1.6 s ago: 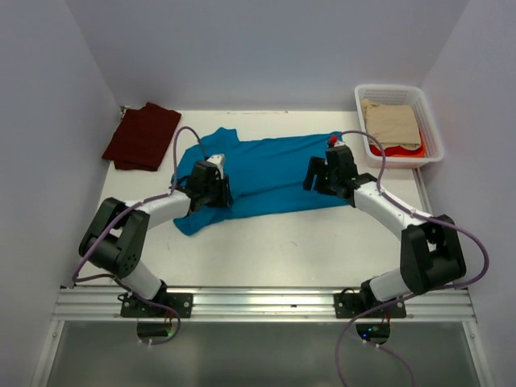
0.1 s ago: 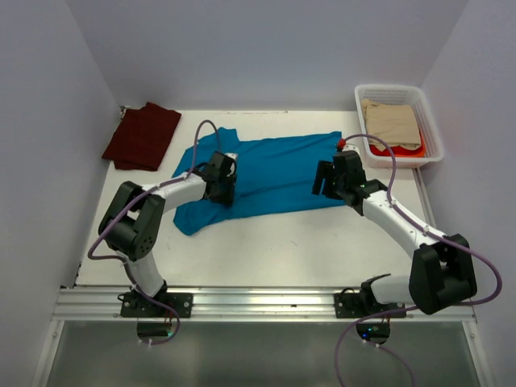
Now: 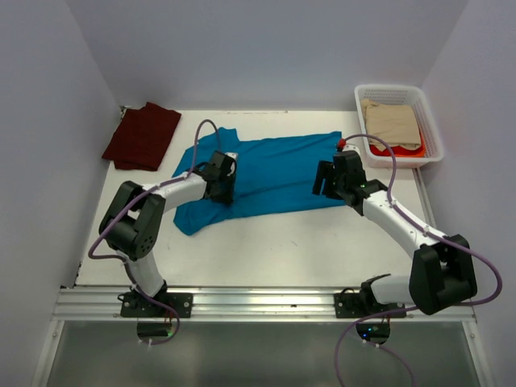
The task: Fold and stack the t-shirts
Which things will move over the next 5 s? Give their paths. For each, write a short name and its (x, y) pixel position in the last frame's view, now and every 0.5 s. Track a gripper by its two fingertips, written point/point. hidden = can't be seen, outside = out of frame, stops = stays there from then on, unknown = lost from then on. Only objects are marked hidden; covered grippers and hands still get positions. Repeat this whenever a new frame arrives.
robot's left gripper: (227, 201)/(231, 202) (228, 199)/(229, 199) (229, 191)/(231, 191) (227, 191)/(232, 191) (227, 191)/(232, 192) (226, 194)/(232, 195) (229, 195)/(230, 195) (230, 191)/(230, 191) (234, 185)/(234, 185) (237, 173)/(237, 173) (227, 166)/(246, 171)

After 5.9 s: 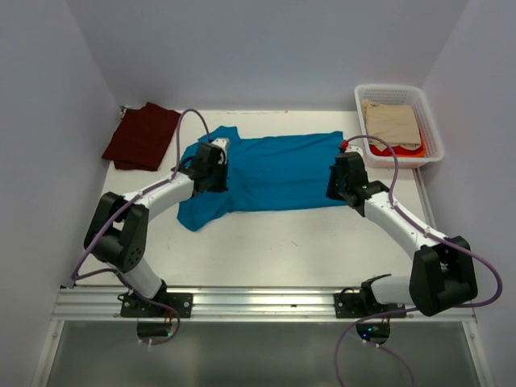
teal t-shirt: (257, 175) (256, 177) (256, 177) (256, 177) (256, 177) (257, 176) (259, 178) (263, 184) (266, 190) (267, 195) (267, 197)
robot's left gripper: (226, 187)/(226, 187) (218, 207)/(218, 207) (206, 224)/(206, 224) (196, 228)/(196, 228) (206, 220)/(206, 220) (205, 220)/(205, 220) (203, 222)/(203, 222) (195, 235)/(195, 235) (190, 246)/(190, 246) (199, 232)/(199, 232) (200, 221)/(200, 221)
robot's right gripper: (329, 190)/(330, 190) (338, 194)/(338, 194) (341, 207)/(341, 207) (346, 201)/(346, 201) (345, 199)/(345, 199) (341, 201)/(341, 201) (343, 197)/(343, 197) (351, 206)/(351, 206) (347, 222)/(347, 222) (344, 239)/(344, 239) (344, 242)/(344, 242)

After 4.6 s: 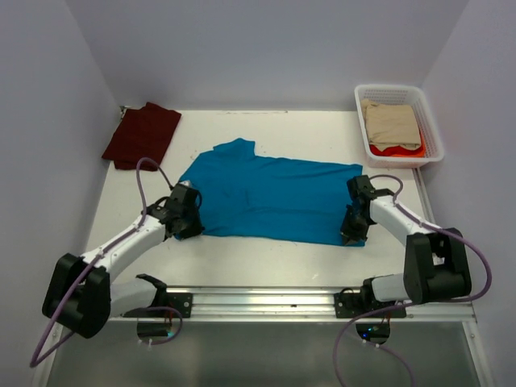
robot's left gripper: (201, 232)/(201, 232) (200, 213)/(200, 213) (198, 223)/(198, 223) (198, 226)/(198, 226) (197, 246)/(197, 246) (200, 159)/(218, 154) (201, 147)/(208, 145) (205, 157)/(208, 155) (203, 157)/(209, 155) (210, 158)/(210, 158) (210, 156)/(210, 156)
robot's right gripper: (344, 243)/(344, 243) (344, 242)/(344, 242) (345, 218)/(345, 218) (348, 193)/(348, 193) (347, 190)/(347, 190) (337, 187)/(343, 189) (336, 193)/(342, 194) (337, 192)/(342, 194) (338, 192)/(344, 193) (341, 192)/(344, 193) (343, 194)/(343, 194)

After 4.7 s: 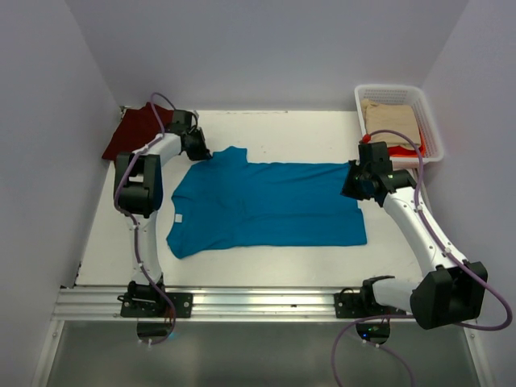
teal t-shirt: (263, 203) (263, 203) (262, 201) (261, 201) (260, 200) (260, 199) (260, 199) (260, 199) (266, 198) (266, 206) (267, 213)
robot's left gripper: (211, 158)/(211, 158) (207, 146)/(207, 146) (204, 131)/(204, 131) (199, 126)/(200, 126) (195, 125)/(195, 125) (190, 123)/(190, 123) (190, 127)/(191, 127) (192, 125)/(192, 125) (193, 136)/(193, 136) (187, 155)/(187, 155) (185, 188)/(185, 188)
robot's right gripper: (342, 192)/(343, 192) (344, 193)/(344, 193) (336, 163)/(356, 168) (344, 165)/(357, 169) (344, 157)/(358, 161) (347, 159)/(356, 163) (346, 159)/(349, 160) (350, 162)/(350, 162) (366, 147)/(366, 147) (367, 174)/(367, 174) (371, 187)/(371, 187)

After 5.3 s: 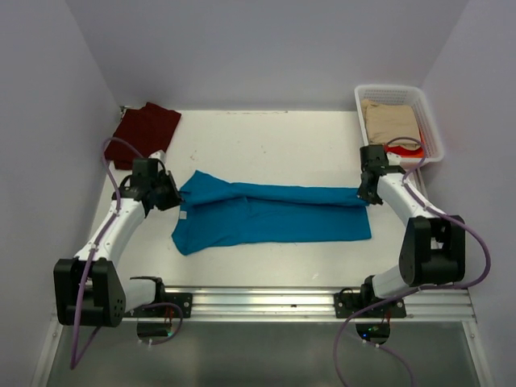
robot's left gripper: (184, 201)/(184, 201) (185, 213)/(185, 213) (185, 219)/(190, 217) (171, 188)/(192, 179) (208, 175)/(217, 171) (222, 183)/(230, 178) (232, 186)/(237, 183) (233, 195)/(235, 194) (228, 201)/(230, 200) (226, 181)/(226, 181) (230, 192)/(230, 192)
robot's right gripper: (370, 201)/(370, 201) (367, 204)/(367, 204) (365, 202)/(368, 204) (363, 194)/(364, 194) (309, 190)/(309, 190) (310, 195)/(310, 195) (311, 197)/(311, 197) (312, 198)/(312, 198) (314, 200)/(314, 200) stops

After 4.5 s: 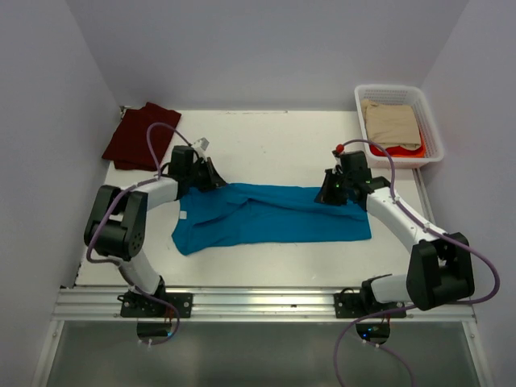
teal t-shirt: (266, 216) (266, 216) (268, 220) (270, 224) (270, 224) (270, 224) (270, 223) (266, 205) (268, 202) (271, 199) (266, 200)
robot's left gripper: (227, 184)/(227, 184) (230, 193)/(230, 193) (233, 212)/(233, 212) (239, 219)/(239, 219) (235, 217)/(236, 217) (207, 226)/(207, 226) (206, 225)/(207, 225) (211, 195)/(211, 195) (222, 158)/(222, 158) (240, 144)/(240, 144) (249, 140)/(249, 140)
robot's right gripper: (316, 200)/(316, 200) (317, 201)/(317, 201) (318, 201)/(318, 201) (318, 201)/(318, 201) (320, 202)/(320, 202) (347, 206)/(347, 206) (341, 210)/(341, 210) (331, 212)/(331, 212) (309, 243)/(309, 243) (304, 261)/(304, 261) (276, 270)/(276, 270)

